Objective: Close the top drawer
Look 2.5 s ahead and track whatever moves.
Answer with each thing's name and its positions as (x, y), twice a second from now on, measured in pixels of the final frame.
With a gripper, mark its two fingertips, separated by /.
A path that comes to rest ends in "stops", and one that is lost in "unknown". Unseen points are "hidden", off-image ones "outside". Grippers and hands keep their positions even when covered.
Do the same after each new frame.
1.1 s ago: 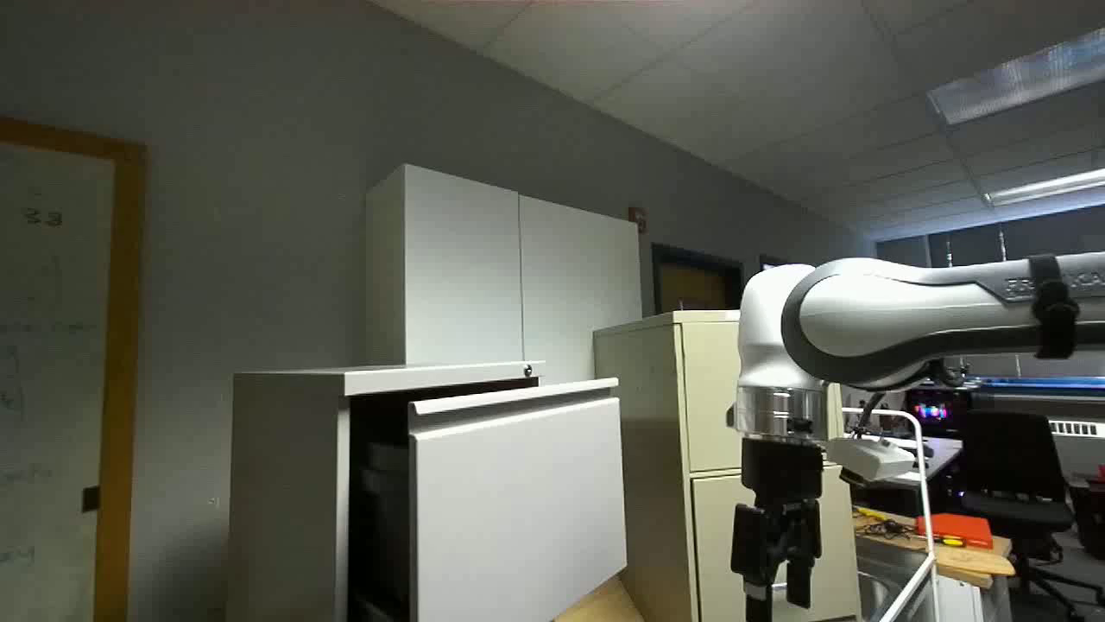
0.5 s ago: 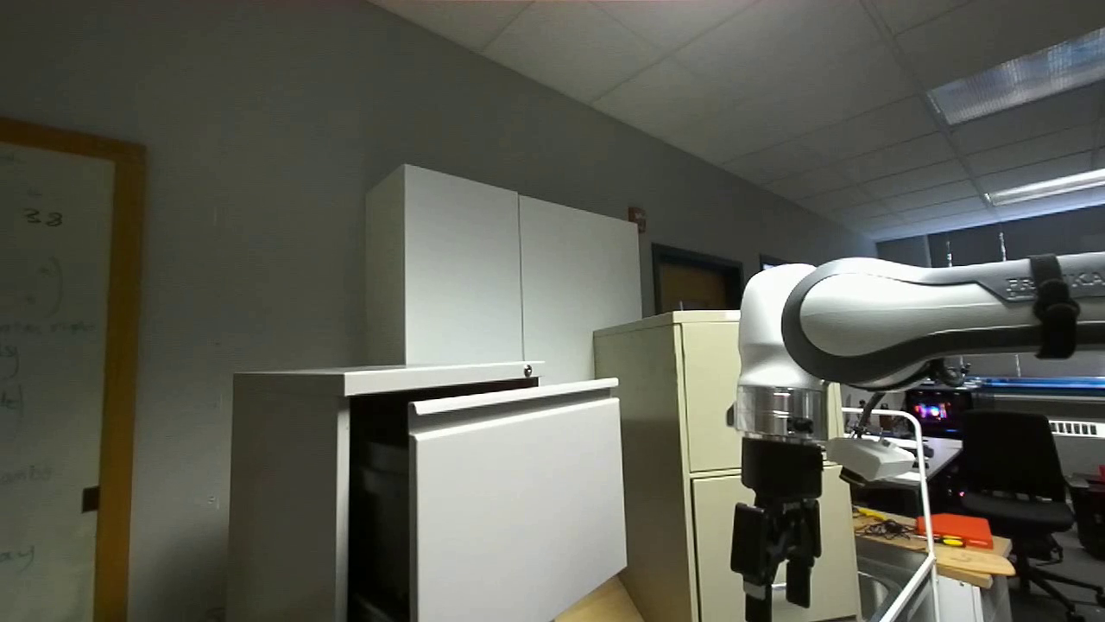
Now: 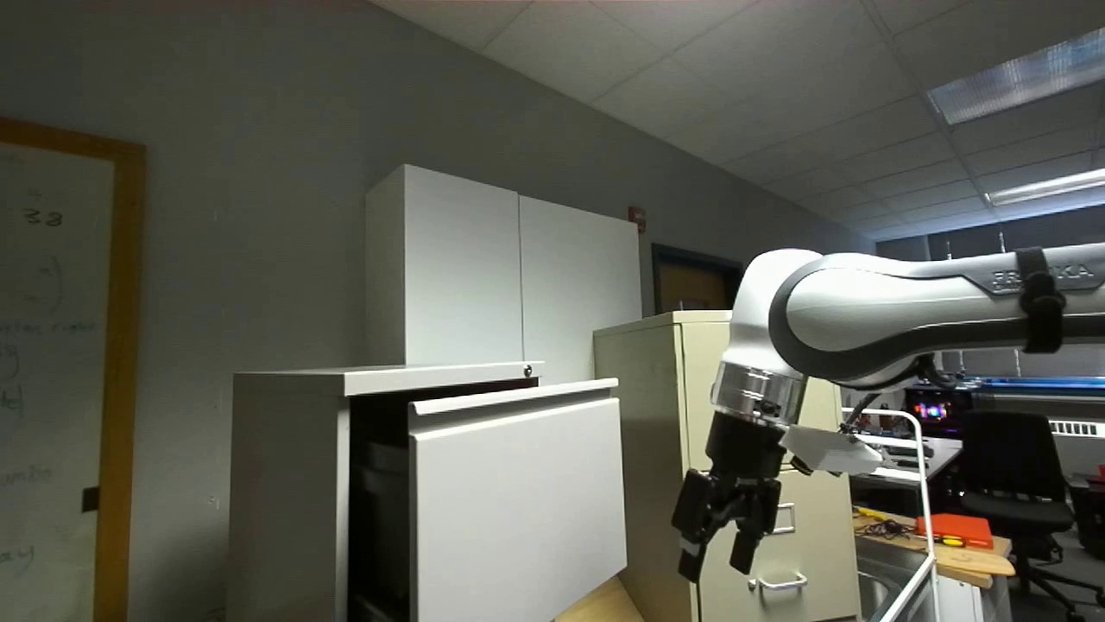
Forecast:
light grey drawer: (501, 503) (501, 503) (500, 503) (493, 501) (478, 498) (461, 496)
gripper: (739, 567)/(692, 574) (629, 489)/(603, 489) (562, 421)/(562, 421) (542, 404)/(541, 404) (515, 404)/(514, 404) (465, 406)/(464, 406)

